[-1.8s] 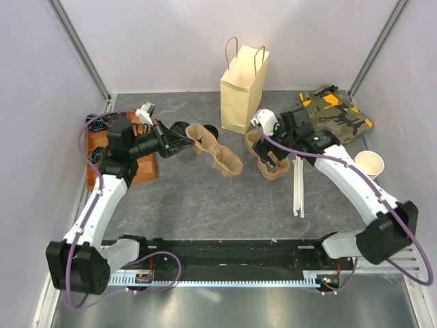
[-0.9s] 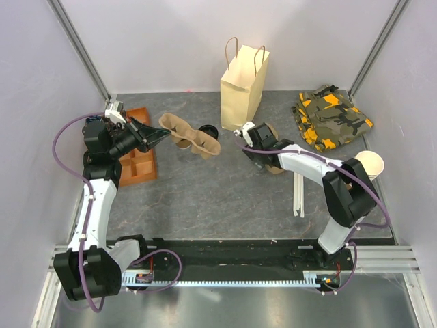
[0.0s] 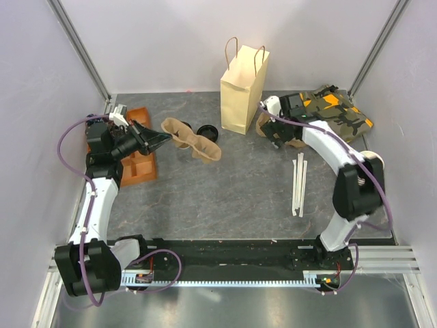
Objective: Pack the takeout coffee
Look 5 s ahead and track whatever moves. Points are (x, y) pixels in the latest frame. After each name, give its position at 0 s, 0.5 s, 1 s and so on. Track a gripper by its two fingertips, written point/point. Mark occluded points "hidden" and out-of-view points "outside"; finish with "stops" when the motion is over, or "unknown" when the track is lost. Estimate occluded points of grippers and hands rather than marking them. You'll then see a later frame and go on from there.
brown pulp cup carrier: (192, 140) (200, 158) (202, 167) (202, 168) (202, 167) (207, 172) (211, 176) (214, 179) (213, 180) (214, 180) (212, 173)
robot's left gripper: (171, 135)/(171, 135) (178, 153)/(178, 153) (181, 159)/(181, 159) (181, 160)/(181, 160) (181, 159)/(181, 159) (178, 154)/(181, 155) (183, 150)/(190, 161) (190, 155)/(195, 162) (191, 157)/(196, 163) (195, 161)/(195, 161) (194, 158)/(194, 158)
robot's right gripper: (275, 143)/(292, 129) (239, 158)/(245, 144) (220, 180)/(223, 168) (220, 181)/(223, 168) (218, 180)/(221, 170) (218, 174)/(218, 174) (230, 179)/(230, 179) (228, 184)/(228, 184) (229, 183)/(229, 183) (229, 183)/(230, 182) (244, 127)/(256, 109)

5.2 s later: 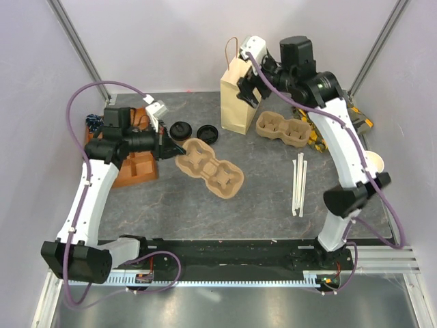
brown pulp cup carrier: (210, 168) (202, 160) (195, 151) (187, 136) (178, 123) (173, 122) (167, 120) (165, 118) (164, 115) stops
paper bag with handles: (243, 90) (243, 90) (242, 90) (239, 94) (238, 99) (238, 99) (238, 101) (238, 108) (238, 119) (238, 121) (237, 124)
robot's left gripper: (185, 151)/(185, 151) (167, 141)/(167, 141) (166, 139)/(166, 139) (157, 123)/(157, 123) (142, 113)/(142, 113) (140, 115)/(140, 115) (134, 114)/(134, 114) (131, 112)/(131, 112) stops
robot's right gripper: (239, 95)/(251, 75) (233, 94)/(241, 78) (237, 95)/(238, 92) (233, 103)/(233, 103) (244, 130)/(245, 125) (230, 113)/(235, 95) (234, 104)/(234, 103) (236, 109)/(236, 109) (233, 151)/(234, 136) (236, 133)/(239, 118) (237, 131)/(237, 131)

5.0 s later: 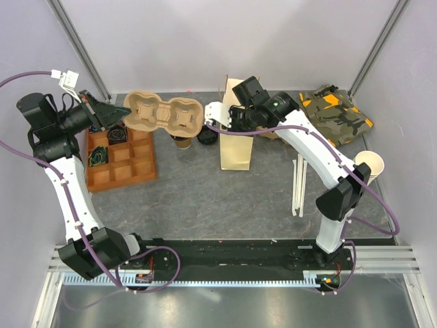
brown pulp cup carrier: (163, 114) (162, 112) (160, 109) (159, 106) (154, 105) (154, 107) (154, 104) (163, 101) (183, 118) (197, 135) (215, 137)
paper bag with handles: (237, 124) (227, 160) (223, 166) (223, 166) (223, 167) (223, 168) (223, 157) (232, 143) (240, 143) (236, 143) (236, 145)
robot's left gripper: (130, 109)/(130, 109) (128, 108)/(128, 108) (126, 105)/(126, 105) (125, 103)/(125, 103) (120, 104)/(120, 104) (121, 106)/(121, 106) (119, 103)/(119, 103) (120, 92)/(120, 92) (161, 101)/(161, 101) (164, 121)/(164, 121) (199, 124)/(199, 124)
robot's right gripper: (237, 131)/(237, 131) (229, 173)/(229, 173) (222, 167)/(223, 139) (224, 101)/(235, 77) (218, 121)/(221, 103) (219, 130)/(219, 121) (224, 123)/(224, 123) (239, 105)/(239, 105) (237, 109)/(237, 109) (235, 111)/(235, 111) (232, 113)/(232, 113)

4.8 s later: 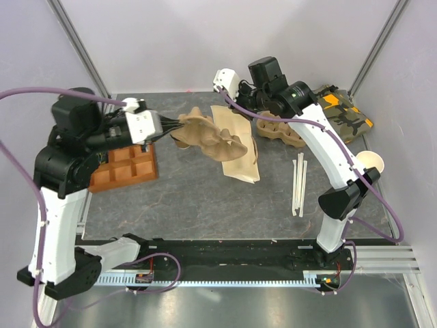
brown pulp cup carrier: (209, 137) (225, 137) (231, 140) (236, 141) (237, 142) (238, 144) (240, 147) (241, 150) stops
paper bag with handles: (236, 144) (236, 147) (236, 149) (236, 149) (236, 148) (237, 149) (238, 150) (239, 152) (241, 153) (241, 149) (242, 147)
robot's left gripper: (184, 122)/(184, 122) (207, 126)/(207, 126) (217, 131)/(217, 131) (230, 138)/(230, 138) (228, 132)/(228, 132) (232, 136)/(232, 136) (230, 141)/(230, 141) (235, 145)/(235, 145) (238, 149)/(238, 149) (240, 146)/(240, 146) (236, 142)/(236, 142)
robot's right gripper: (233, 111)/(233, 111) (233, 115)/(233, 115) (235, 117)/(235, 117) (236, 119)/(236, 119) (238, 118)/(238, 118) (237, 118)/(237, 118) (238, 128)/(238, 128) (237, 132)/(237, 132) (240, 130)/(240, 130) (237, 131)/(237, 131) (235, 133)/(235, 133)

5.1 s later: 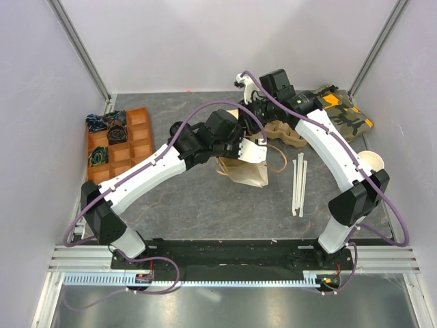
paper bag with handles: (242, 147) (239, 142) (239, 135) (240, 137) (239, 140) stops
robot's left gripper: (236, 142)/(236, 142) (235, 136)/(234, 147) (238, 122)/(238, 138) (230, 137)/(230, 155) (228, 209)/(223, 223) (252, 203)/(249, 216) (256, 190)/(253, 202) (253, 189)/(252, 190) (251, 190)/(251, 190) (255, 189)/(251, 205) (256, 185)/(253, 196)

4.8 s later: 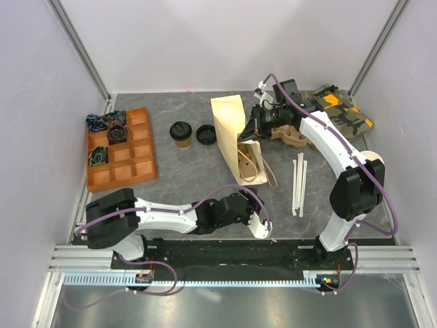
brown pulp cup carrier: (246, 159) (246, 159) (247, 159) (249, 163) (249, 163) (249, 164) (249, 164) (249, 164) (247, 166) (242, 188) (239, 196)
paper bag with handles: (238, 140) (238, 140) (238, 141) (238, 143) (239, 143) (239, 143) (239, 143) (239, 143) (238, 148) (242, 170) (241, 185)
robot's left gripper: (256, 189)/(253, 202) (255, 182)/(253, 191) (252, 185)/(252, 185) (249, 185)/(247, 193) (255, 195)/(250, 206) (256, 188)/(252, 197) (255, 186)/(252, 193) (255, 184)/(255, 186) (250, 184)/(250, 184) (241, 193)/(241, 193) (233, 205)/(233, 205)
robot's right gripper: (239, 140)/(239, 140) (239, 142)/(239, 142) (239, 142)/(239, 142) (242, 145)/(242, 145) (242, 146)/(242, 146) (242, 146)/(242, 146) (242, 146)/(242, 146) (241, 147)/(241, 147) (242, 146)/(242, 146) (247, 144)/(247, 144) (247, 152)/(247, 152)

